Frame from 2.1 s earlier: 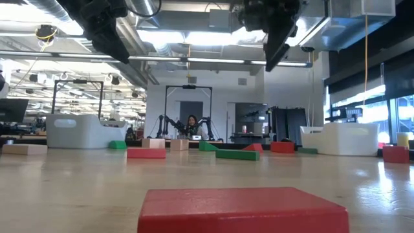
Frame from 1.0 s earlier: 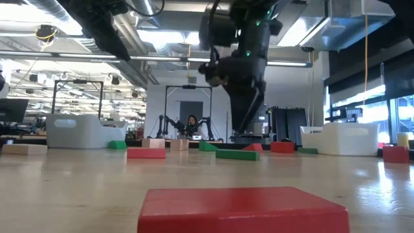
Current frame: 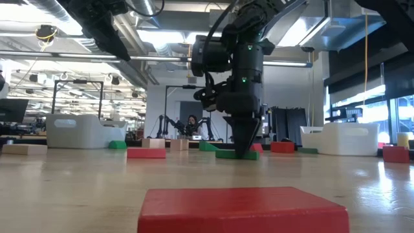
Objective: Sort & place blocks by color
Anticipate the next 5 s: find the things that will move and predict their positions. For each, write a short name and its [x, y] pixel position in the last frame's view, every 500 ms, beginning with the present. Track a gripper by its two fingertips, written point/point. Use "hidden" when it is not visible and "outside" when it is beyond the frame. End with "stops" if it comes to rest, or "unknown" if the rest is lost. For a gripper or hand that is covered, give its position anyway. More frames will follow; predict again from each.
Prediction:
long green block: [237, 155] [234, 144] [253, 117] [272, 104] [289, 100] [306, 104] [314, 105] hidden hidden hidden hidden
robot's right gripper: [242, 166]/[244, 165] [239, 147]/[241, 147] [255, 119]/[257, 120] [272, 97]/[275, 96] [289, 103]/[293, 102] [306, 106]/[311, 104] [316, 107]/[321, 106] [332, 133]/[337, 131] [330, 138]/[339, 135] [322, 133]/[332, 130] [283, 85]/[291, 86]

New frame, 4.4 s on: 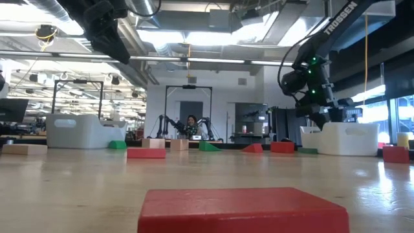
flat red block: [146, 153] [146, 153] [146, 153] [146, 153] [146, 153] [146, 153] [146, 153] [120, 132] [76, 96] [50, 74] hidden
robot's left gripper: [128, 63]/[129, 59] [127, 63]/[124, 57] [126, 84]/[117, 76] [144, 98]/[138, 94] [150, 135]/[147, 137] [148, 152]/[145, 157] [148, 157]/[145, 163] [140, 163]/[138, 166] [111, 130]/[104, 126] outside outside
robot's right gripper: [327, 137]/[338, 133] [289, 96]/[298, 96] [266, 49]/[273, 55] [265, 31]/[266, 38] [266, 11]/[261, 23] [265, 9]/[260, 21] [265, 9]/[260, 21] [265, 9]/[261, 21] [265, 9]/[261, 20] [267, 5]/[261, 18] [267, 5]/[260, 17]

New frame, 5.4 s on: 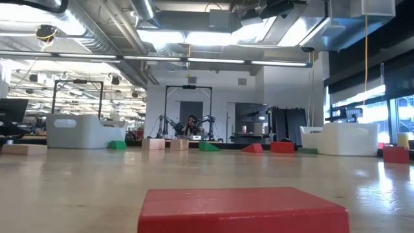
red rectangular block: [282, 148] [282, 148] [282, 148] [282, 148] [282, 148] [282, 148] [282, 148] [281, 148] [274, 144] [245, 117] [205, 67]
robot's left gripper: outside outside outside [14, 16]/outside [67, 12]/outside [103, 30]/[101, 15] [105, 33]/[104, 19] [105, 33]/[103, 18] [106, 33]/[104, 19] [108, 34]/[110, 20] [116, 39]/[123, 28]
robot's right gripper: [266, 4]/[260, 17] [265, 3]/[259, 16] [266, 3]/[262, 19] [260, 36]/[267, 46] [268, 89]/[280, 92] [274, 128]/[285, 127] [279, 147]/[289, 145] [283, 153]/[290, 151] [282, 152]/[286, 151] [254, 125]/[255, 121] [209, 76]/[212, 72]

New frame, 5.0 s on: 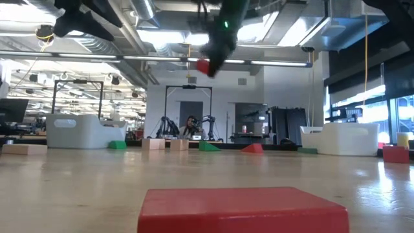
red rectangular block: [205, 67] [189, 45] [175, 26] [169, 20] [168, 17] [164, 21] [158, 26] hidden hidden hidden hidden
robot's left gripper: [116, 39]/[123, 28] [142, 13]/[141, 12] [154, 9]/[152, 8] [162, 12]/[160, 10] [170, 20]/[168, 19] [169, 20]/[168, 17] [162, 29]/[161, 26] [96, 37]/[89, 26] outside outside outside
robot's right gripper: [209, 76]/[212, 72] [189, 49]/[192, 47] [176, 36]/[178, 35] [173, 32]/[175, 32] [170, 30]/[172, 30] [168, 29]/[170, 30] [174, 33]/[178, 35] [208, 18]/[208, 23] outside/[222, 17] stops

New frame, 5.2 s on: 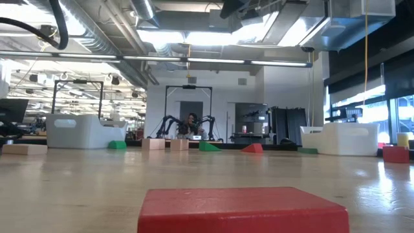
robot's left gripper: outside outside [45, 59]/[44, 45] [40, 75]/[29, 69] [51, 77]/[36, 73] [36, 98]/[30, 98] [26, 100]/[39, 102] [24, 121]/[22, 123] [30, 131]/[14, 133] [33, 131]/[11, 133] [42, 131]/[23, 133]
robot's right gripper: [230, 0]/[222, 17] [230, 7]/[224, 22] [205, 36]/[206, 44] [191, 50]/[195, 57] [193, 50]/[195, 57] [194, 51]/[195, 57] stops

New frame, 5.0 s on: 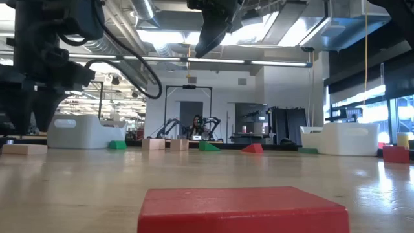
flat natural wood block: [25, 150] [23, 150] [22, 150] [30, 150] [70, 116] [97, 91] hidden hidden hidden hidden hidden
robot's left gripper: [42, 131]/[23, 133] [33, 147]/[12, 153] [26, 155]/[8, 159] [38, 150]/[26, 152] [73, 118]/[67, 118] [111, 84]/[112, 86] [97, 101]/[101, 103] [83, 122]/[88, 124] [87, 123]/[95, 125] [101, 90]/[107, 87] [101, 64]/[104, 58]
robot's right gripper: [197, 52]/[197, 58] [197, 52]/[196, 57] [197, 52]/[196, 57] [198, 53]/[198, 58] [206, 56]/[205, 62] [206, 57]/[205, 62] [206, 57]/[205, 62] [206, 57]/[205, 62] [206, 56]/[205, 62] [183, 63]/[184, 67] [164, 116]/[172, 116]

